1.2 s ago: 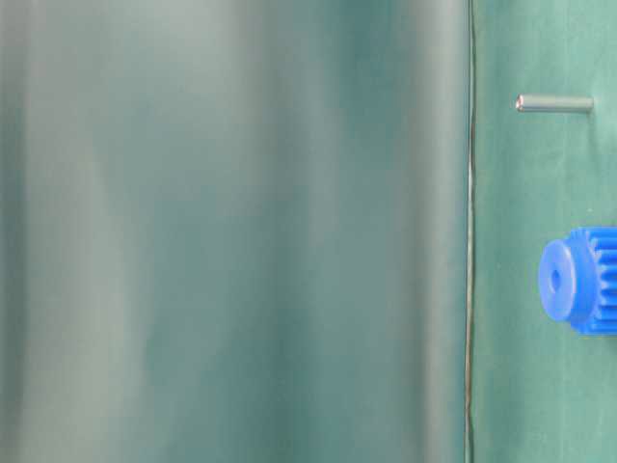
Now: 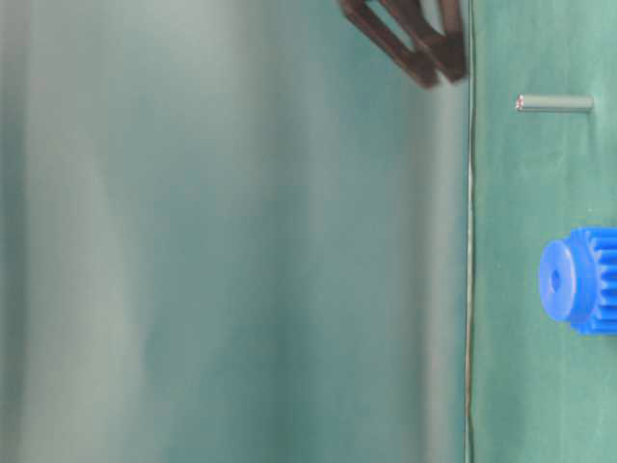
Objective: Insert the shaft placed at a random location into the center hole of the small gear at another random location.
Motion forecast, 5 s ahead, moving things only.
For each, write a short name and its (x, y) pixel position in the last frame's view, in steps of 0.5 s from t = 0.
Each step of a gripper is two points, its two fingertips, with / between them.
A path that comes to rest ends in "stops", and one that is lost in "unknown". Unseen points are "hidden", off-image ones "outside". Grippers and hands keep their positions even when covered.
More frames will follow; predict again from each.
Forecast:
silver metal shaft: (554, 103) (554, 103) (554, 104) (554, 105) (494, 104) (458, 102) (462, 141) (466, 206) (471, 272) (495, 285) (504, 285)
black robot gripper: (457, 80)/(430, 86) (528, 106)/(498, 103) (541, 109)/(522, 103) (532, 109)/(527, 104) (471, 107)/(467, 102) (434, 104)/(432, 100) (437, 144)/(434, 139) (440, 210)/(438, 205) (444, 276)/(442, 271) (469, 291)/(466, 284) (478, 291)/(475, 285)

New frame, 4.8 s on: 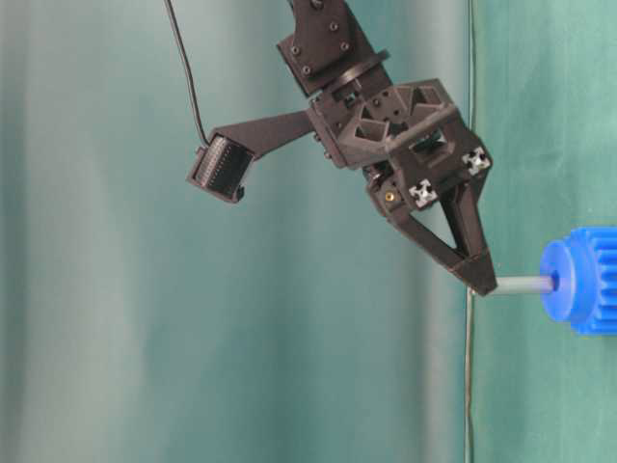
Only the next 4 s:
silver metal shaft: (513, 286) (491, 284) (477, 282) (493, 281) (526, 279) (545, 280) (565, 281) hidden hidden
black robot gripper: (487, 292)/(483, 286) (465, 290)/(462, 283) (451, 288)/(448, 282) (467, 287)/(464, 281) (502, 284)/(498, 278) (523, 287)/(519, 280) (545, 289)/(540, 282) (552, 292)/(532, 280) (555, 295)/(522, 277)

